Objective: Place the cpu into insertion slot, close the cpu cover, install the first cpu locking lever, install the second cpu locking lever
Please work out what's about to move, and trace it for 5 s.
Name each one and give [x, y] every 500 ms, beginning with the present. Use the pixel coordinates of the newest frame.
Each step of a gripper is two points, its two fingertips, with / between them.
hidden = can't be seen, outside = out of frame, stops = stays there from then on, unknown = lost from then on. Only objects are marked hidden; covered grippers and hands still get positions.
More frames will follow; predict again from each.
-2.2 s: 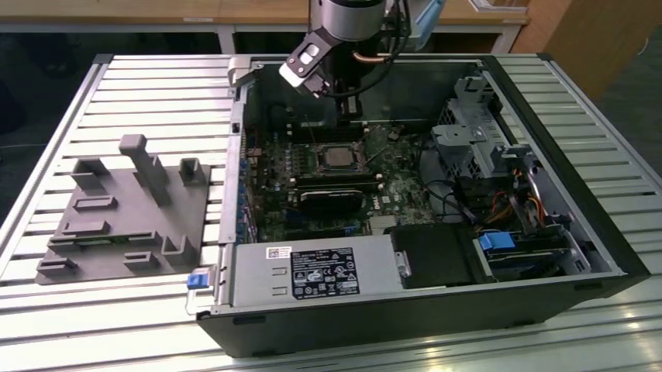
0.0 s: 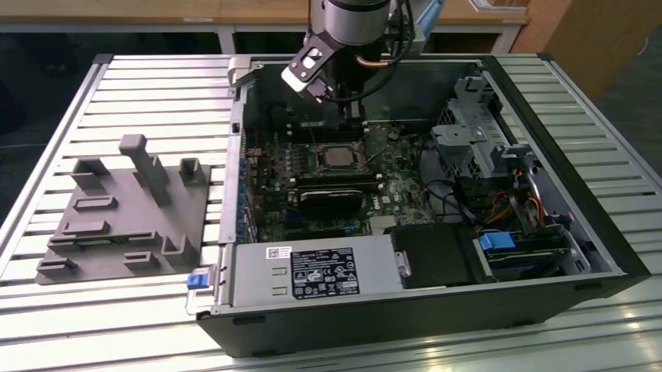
gripper: [346, 139]/[345, 139] [348, 139]/[348, 139] [350, 139]/[350, 139] [351, 139]/[351, 139] [352, 139]/[352, 139] [354, 139]/[354, 139] [358, 139]/[358, 138] [362, 139]/[362, 138] [365, 139]/[365, 138] [366, 139]/[366, 138] [371, 138]/[371, 138]

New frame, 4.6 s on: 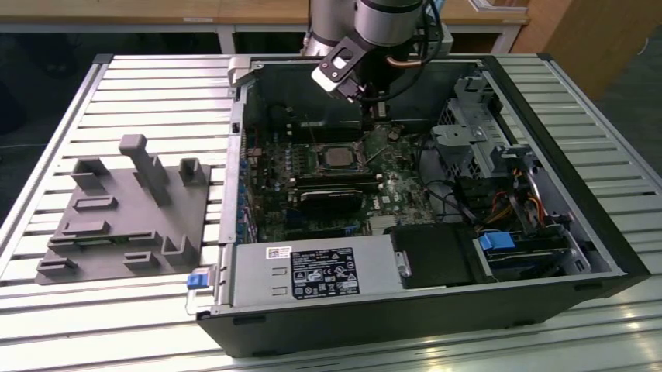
gripper: [366, 139]/[366, 138] [373, 138]/[373, 138] [379, 138]/[379, 138] [384, 138]/[384, 138] [387, 137]/[387, 137] [389, 138]/[389, 138] [392, 139]/[392, 139] [392, 142]/[392, 141] [390, 143]/[390, 143] stops

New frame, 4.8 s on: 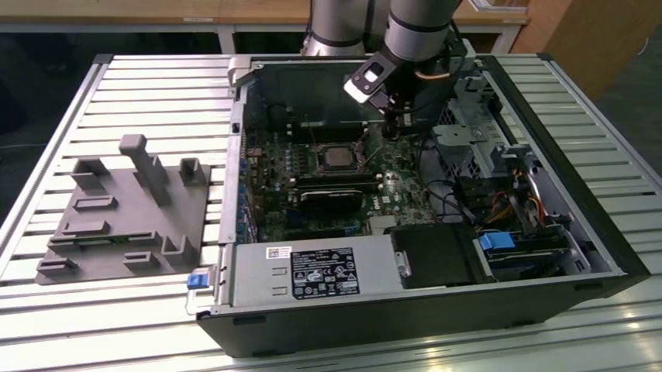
metal CPU socket cover: [369, 146] [369, 145] [369, 144] [366, 143] [363, 142] [357, 142] [344, 151] [339, 155] stops
gripper: [387, 144]/[387, 143] [386, 144]/[386, 143] [384, 144]/[384, 144] [380, 144]/[380, 144] [374, 145]/[374, 144] [367, 145]/[367, 145] [360, 147]/[360, 147] [356, 148]/[356, 148] [350, 149]/[350, 149] stops

